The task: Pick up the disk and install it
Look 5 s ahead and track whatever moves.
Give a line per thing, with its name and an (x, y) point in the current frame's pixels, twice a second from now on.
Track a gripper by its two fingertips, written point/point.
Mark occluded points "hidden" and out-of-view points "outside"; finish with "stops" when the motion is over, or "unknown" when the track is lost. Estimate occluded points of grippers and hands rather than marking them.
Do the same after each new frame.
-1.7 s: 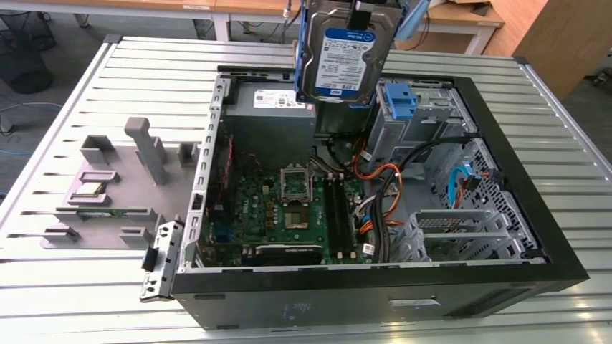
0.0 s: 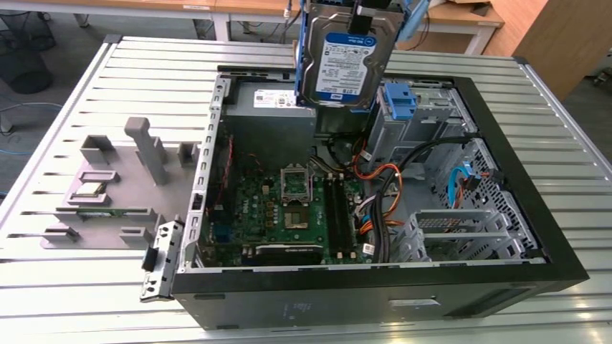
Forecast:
hard disk in blue caddy: (347, 56) (348, 58) (348, 59) (348, 60) (349, 62) (349, 63) (350, 66) (351, 67) (352, 69) stops
gripper: (351, 20)/(353, 33) (351, 21)/(353, 34) (352, 22)/(353, 35) (352, 23)/(354, 37) (353, 25)/(354, 39) (353, 28)/(355, 42) (354, 30)/(356, 44) (355, 32)/(357, 46) (355, 34)/(357, 48) (356, 36)/(358, 51) (357, 39)/(359, 54)

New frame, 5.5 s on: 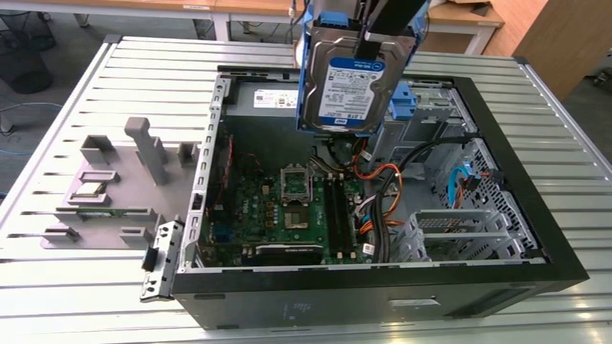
hard disk in blue caddy: (354, 75) (355, 78) (356, 80) (356, 82) (357, 84) (358, 87) (359, 90) (360, 94) (361, 98) stops
gripper: (358, 42)/(360, 57) (358, 45)/(361, 60) (359, 47)/(361, 62) (359, 49)/(362, 64) (360, 51)/(363, 67) (361, 54)/(363, 70) (362, 57)/(364, 74) (363, 62)/(366, 79) (364, 66)/(367, 84) stops

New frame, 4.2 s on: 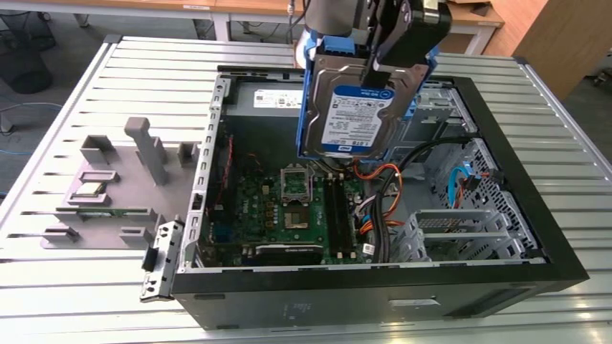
hard disk in blue caddy: (361, 99) (363, 100) (364, 100) (365, 100) (366, 100) (369, 100) (372, 100) (374, 100) (377, 100) (380, 100) (384, 100)
gripper: (365, 68)/(367, 85) (365, 68)/(368, 86) (366, 68)/(369, 86) (369, 68)/(372, 86) (370, 68)/(373, 86) (372, 68)/(375, 86) (375, 69)/(378, 86) (378, 69)/(381, 86) (382, 69)/(385, 86) (386, 69)/(390, 86) (390, 69)/(393, 86)

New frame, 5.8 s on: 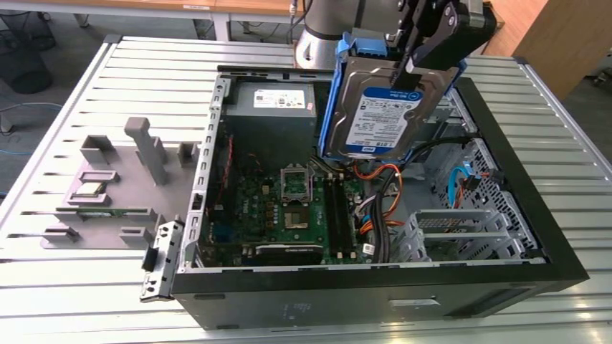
hard disk in blue caddy: (388, 100) (389, 100) (392, 100) (396, 101) (399, 101) (401, 101) (403, 101) stops
gripper: (393, 69)/(397, 86) (394, 69)/(398, 86) (398, 69)/(402, 86) (402, 69)/(406, 87) (406, 69)/(411, 87) (408, 69)/(413, 87) (410, 69)/(415, 87) stops

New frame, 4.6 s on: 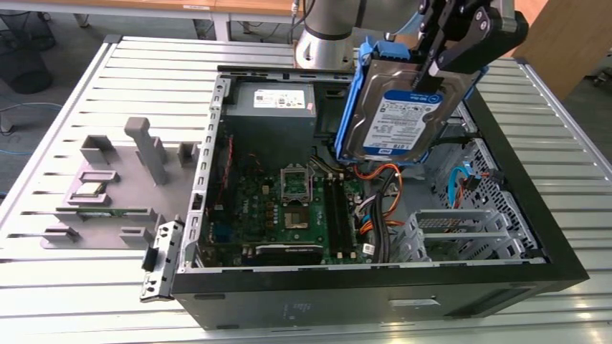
hard disk in blue caddy: (405, 102) (406, 104) (406, 104) (407, 106) (408, 108) (408, 111) (409, 114) (410, 118) (411, 122) (413, 126) (414, 129)
gripper: (413, 71)/(418, 88) (414, 72)/(419, 89) (414, 72)/(419, 90) (415, 74)/(420, 92) (416, 76)/(421, 94) (417, 78)/(422, 97) (418, 81)/(423, 100) (419, 85)/(425, 104) (421, 89)/(427, 108) (423, 93)/(429, 113) (425, 98)/(431, 119)

